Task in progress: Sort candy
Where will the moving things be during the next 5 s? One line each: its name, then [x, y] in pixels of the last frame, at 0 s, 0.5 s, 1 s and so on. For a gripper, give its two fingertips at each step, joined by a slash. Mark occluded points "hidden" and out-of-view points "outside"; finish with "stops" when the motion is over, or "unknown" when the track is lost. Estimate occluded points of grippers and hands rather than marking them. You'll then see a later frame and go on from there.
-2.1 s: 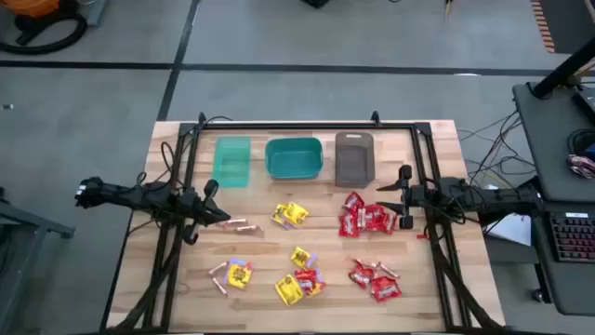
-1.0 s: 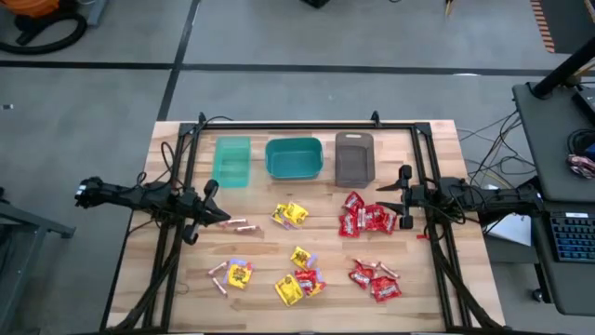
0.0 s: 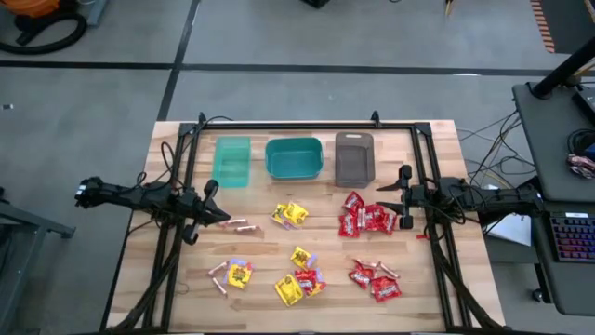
robot's left gripper: [229, 219]/[229, 219] [229, 219]/[229, 219] [229, 219]/[229, 219] [229, 219]/[229, 219] [229, 219]/[229, 219] [222, 212]/[222, 212] [219, 204]/[219, 204] [247, 208]/[247, 208] [255, 213]/[255, 213] [257, 214]/[257, 214] [258, 207]/[258, 207]
robot's right gripper: [374, 204]/[374, 193] [374, 204]/[374, 193] [374, 204]/[374, 193] [374, 204]/[374, 193] [374, 204]/[374, 193] [375, 201]/[374, 191] [374, 183]/[375, 177] [378, 183]/[381, 177] [377, 172]/[380, 166] [376, 167]/[380, 160] [334, 195]/[336, 186]

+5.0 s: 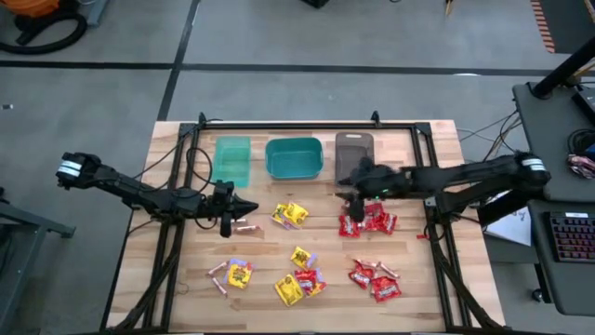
robot's left gripper: [258, 207]/[258, 207] [258, 206]/[258, 206] [258, 205]/[258, 205] [258, 205]/[258, 205] [258, 205]/[258, 205] [258, 201]/[258, 201] [260, 202]/[260, 202] [263, 203]/[263, 203] [269, 204]/[269, 204] [272, 205]/[272, 205] [272, 208]/[272, 208]
robot's right gripper: [334, 195]/[336, 186] [311, 211]/[312, 200] [301, 218]/[301, 209] [300, 216]/[300, 214] [301, 213]/[301, 213] [304, 210]/[304, 210] [309, 212]/[309, 212] [305, 214]/[305, 212] [300, 223]/[303, 212] [300, 217]/[301, 215] [304, 213]/[304, 213]

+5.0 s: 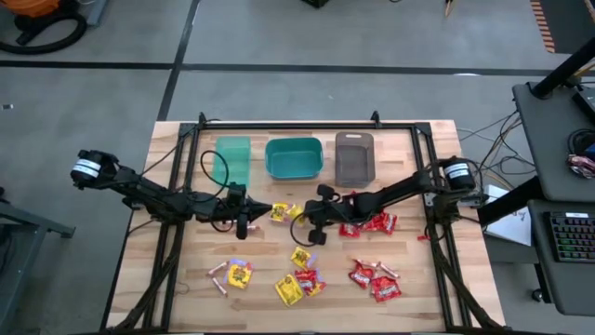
yellow candy packet: [297, 214] [310, 216] [311, 216] [310, 215] [308, 214] [307, 214] [306, 213] [305, 214] [303, 215] [300, 211] [289, 165]
robot's left gripper: [272, 208]/[272, 208] [271, 210]/[271, 210] [271, 212]/[271, 212] [271, 212]/[271, 212] [271, 212]/[271, 212] [271, 212]/[271, 212] [271, 215]/[271, 215] [271, 215]/[271, 215] [271, 215]/[271, 215] [267, 215]/[267, 215] [263, 216]/[263, 216]
robot's right gripper: [304, 214]/[304, 214] [306, 202]/[306, 202] [307, 204]/[307, 203] [310, 214]/[312, 204] [315, 223]/[319, 211] [311, 229]/[315, 218] [309, 225]/[314, 214] [306, 222]/[311, 213] [309, 220]/[310, 218] [307, 214]/[307, 214] [296, 162]/[296, 162]

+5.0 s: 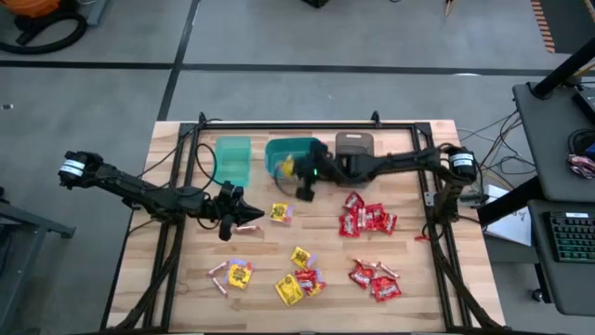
yellow candy packet: [289, 167] [294, 151] [294, 152] [298, 159] [301, 163] stops
robot's left gripper: [263, 215]/[263, 215] [261, 226]/[261, 226] [261, 226]/[261, 226] [261, 226]/[261, 226] [260, 238]/[260, 238] [242, 240]/[242, 240] [243, 228]/[244, 233] [246, 230]/[247, 236] [242, 220]/[243, 225] [244, 224]/[244, 227] [247, 228]/[247, 228]
robot's right gripper: [296, 166]/[296, 166] [300, 155]/[300, 155] [301, 155]/[302, 154] [300, 156]/[304, 149] [306, 170]/[309, 161] [311, 184]/[313, 175] [314, 188]/[316, 178] [314, 188]/[317, 179] [314, 188]/[316, 179] [314, 188]/[316, 179] [322, 198]/[324, 188]

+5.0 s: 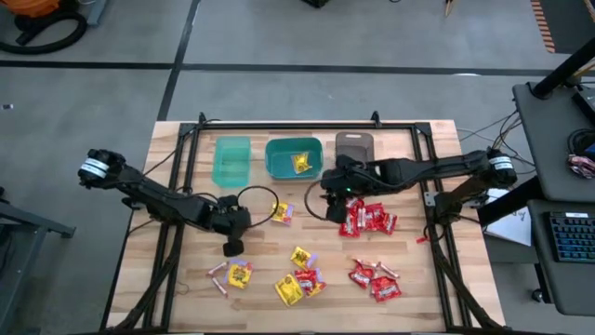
pink candy roll: hidden [241, 210] hidden hidden hidden hidden hidden hidden [230, 164] stops
robot's left gripper: [246, 228]/[246, 228] [246, 203]/[246, 203] [229, 162]/[229, 162] [224, 156]/[224, 156] [225, 160]/[225, 160] [222, 157]/[226, 160] [230, 165]/[235, 169] [255, 182]/[258, 188] [262, 200]/[264, 206] stops
robot's right gripper: [321, 196]/[323, 187] [335, 221]/[336, 212] [335, 219]/[338, 211] [334, 215]/[337, 208] [334, 215]/[337, 208] [332, 216]/[336, 208] [332, 220]/[336, 212] [348, 226]/[353, 220] [384, 219]/[390, 214] [384, 223]/[393, 218] [381, 220]/[389, 215]

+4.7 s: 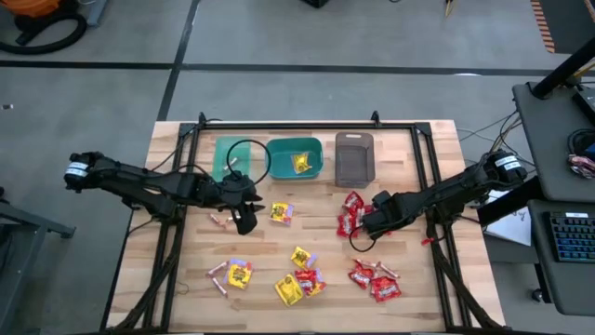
red candy packet: [384, 223] hidden hidden hidden hidden hidden [378, 212] [377, 212] [376, 211] stops
robot's left gripper: [262, 200]/[264, 207] [263, 208]/[265, 214] [263, 210]/[265, 216] [264, 208]/[265, 214] [265, 206]/[266, 213] [260, 194]/[261, 199] [261, 182]/[261, 184] stops
robot's right gripper: [383, 223]/[392, 218] [378, 221]/[387, 216] [381, 217]/[384, 216] [384, 214]/[384, 214] [380, 210]/[380, 210] [380, 209]/[380, 209] [379, 205]/[381, 204] [375, 207]/[386, 202] [369, 206]/[378, 201] [374, 203]/[374, 203] [373, 197]/[373, 197]

